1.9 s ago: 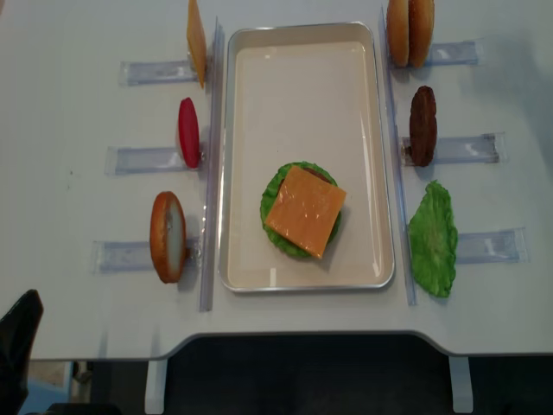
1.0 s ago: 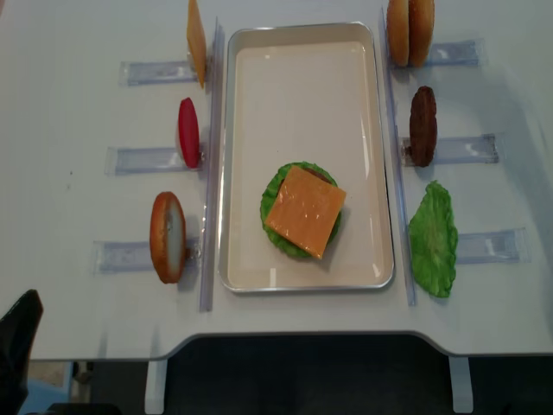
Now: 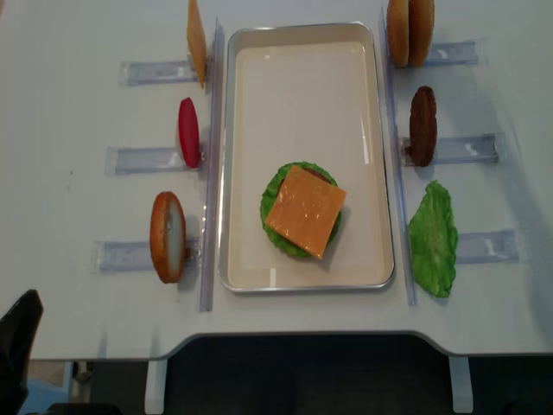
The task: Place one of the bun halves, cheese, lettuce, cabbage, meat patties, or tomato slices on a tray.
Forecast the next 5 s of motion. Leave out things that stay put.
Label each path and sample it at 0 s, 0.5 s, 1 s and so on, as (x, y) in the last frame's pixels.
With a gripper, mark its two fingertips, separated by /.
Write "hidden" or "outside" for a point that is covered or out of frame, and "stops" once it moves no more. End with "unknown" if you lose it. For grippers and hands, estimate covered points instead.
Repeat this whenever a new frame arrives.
right gripper: outside outside outside outside outside (378, 2)/(418, 0) (380, 11)/(421, 5) (381, 15)/(421, 8) (378, 15)/(419, 9) stops

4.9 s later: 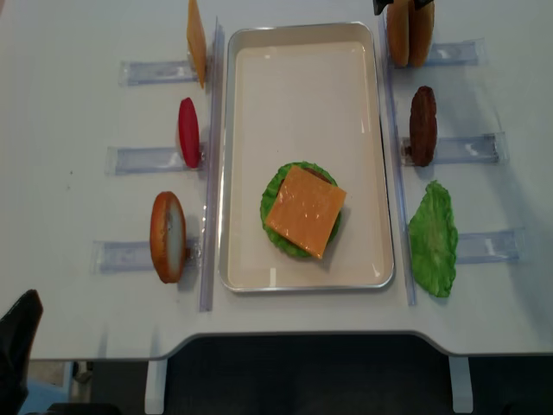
sesame top bun half: (398, 29) (398, 29) (398, 29) (397, 29) (395, 29) (394, 28) (392, 28) (384, 27) (364, 21) (343, 17) (324, 19)
right gripper: (377, 15)/(416, 10) (376, 14)/(416, 10) (372, 30)/(413, 23) (379, 29)/(409, 22) (383, 27)/(405, 23) (385, 26)/(402, 24) (385, 25)/(401, 23) (377, 22)/(393, 22) (359, 12)/(375, 13) (341, 5)/(357, 8) (324, 2)/(341, 7)

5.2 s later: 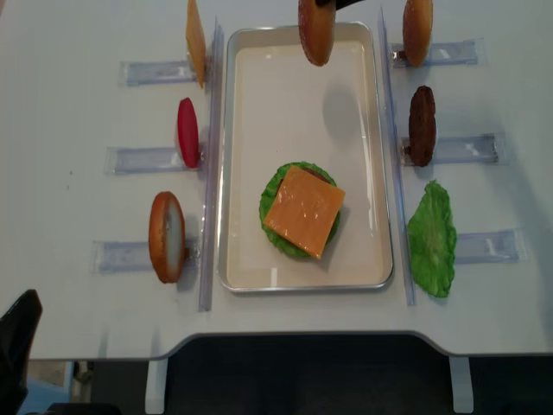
sesame top bun half: (316, 20) (307, 44) (296, 101) (276, 159) (282, 177) (287, 179) (294, 187) (297, 187) (297, 187) (298, 186) (295, 192)
right gripper: (318, 2)/(335, 7) (311, 22)/(328, 30) (304, 86)/(321, 96) (283, 150)/(300, 156) (289, 170)/(304, 176) (293, 173)/(308, 178) (299, 180)/(314, 185) (302, 180)/(316, 185) (302, 180)/(316, 185) (302, 180)/(317, 185) (300, 184)/(315, 189)

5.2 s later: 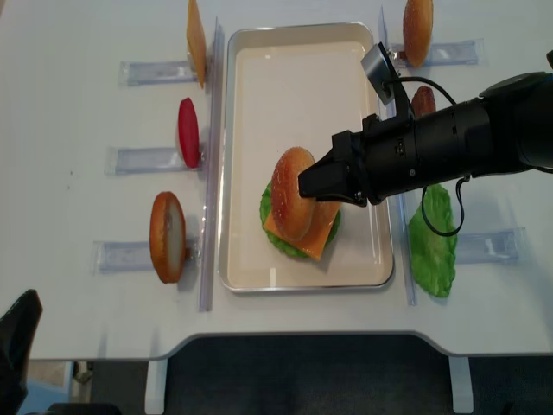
sesame top bun half: (294, 194) (294, 194) (293, 194) (294, 195) (296, 195) (303, 198) stops
right gripper: (299, 186)/(314, 191) (299, 186)/(314, 191) (299, 186)/(314, 191) (298, 185)/(315, 191) (299, 183)/(318, 193) (299, 186)/(325, 199) (308, 183)/(335, 195) (320, 176)/(350, 186) (337, 160)/(370, 168) (366, 122)/(390, 140) (407, 78)/(417, 110)

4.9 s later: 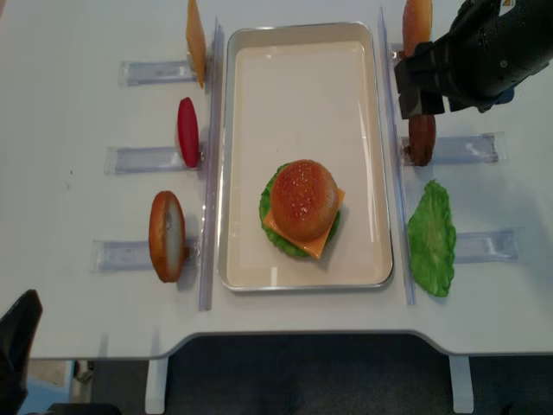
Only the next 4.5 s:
right gripper: (397, 80)/(404, 114) (440, 68)/(459, 98) (493, 43)/(506, 86) (531, 28)/(533, 78) outside outside outside outside outside outside

